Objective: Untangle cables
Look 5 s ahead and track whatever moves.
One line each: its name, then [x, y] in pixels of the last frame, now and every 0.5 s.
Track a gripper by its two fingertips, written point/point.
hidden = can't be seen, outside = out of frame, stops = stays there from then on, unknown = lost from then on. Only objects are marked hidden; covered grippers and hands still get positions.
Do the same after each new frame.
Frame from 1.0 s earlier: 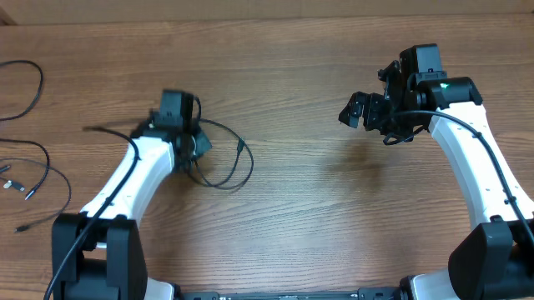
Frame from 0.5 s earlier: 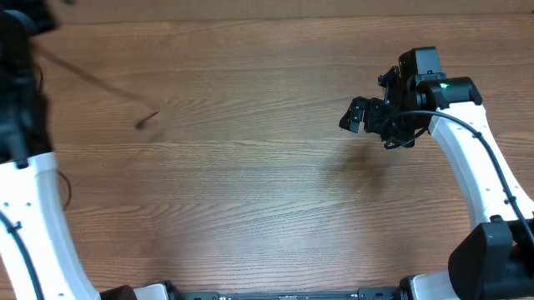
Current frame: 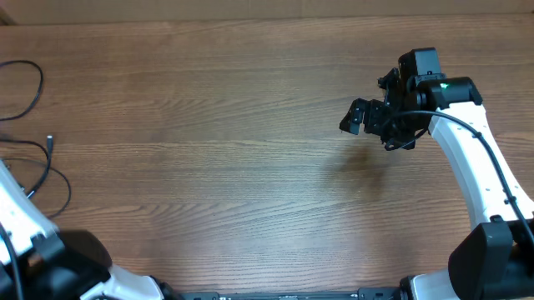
black USB cable: [20, 153] [52, 166] [58, 168] stops
robot's left gripper: outside outside/[13, 78] [41, 85]/[88, 55] [61, 94]/[105, 64] [61, 94]/[105, 64] [61, 94]/[105, 64] [62, 94]/[105, 64] [62, 94]/[106, 64] [62, 94]/[106, 64] [62, 94]/[106, 64] [100, 100]/[149, 80]
robot's right gripper: [342, 127]/[378, 137] [342, 126]/[378, 136] [350, 107]/[389, 117] [403, 125]/[455, 128] [409, 102]/[463, 104] [422, 64]/[478, 64] [397, 142]/[442, 139] [384, 164]/[425, 161] [381, 168]/[421, 166] stops

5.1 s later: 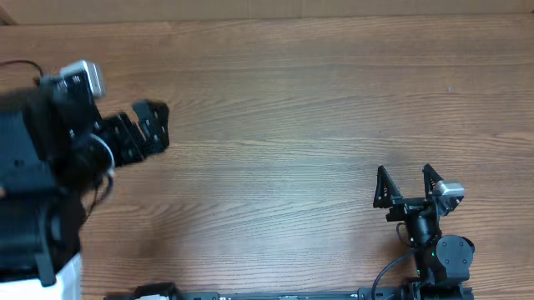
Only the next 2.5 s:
robot's left gripper: [116, 123]/[165, 108] [121, 138]/[173, 140] [127, 164]/[179, 166] [141, 175]/[187, 177] stops

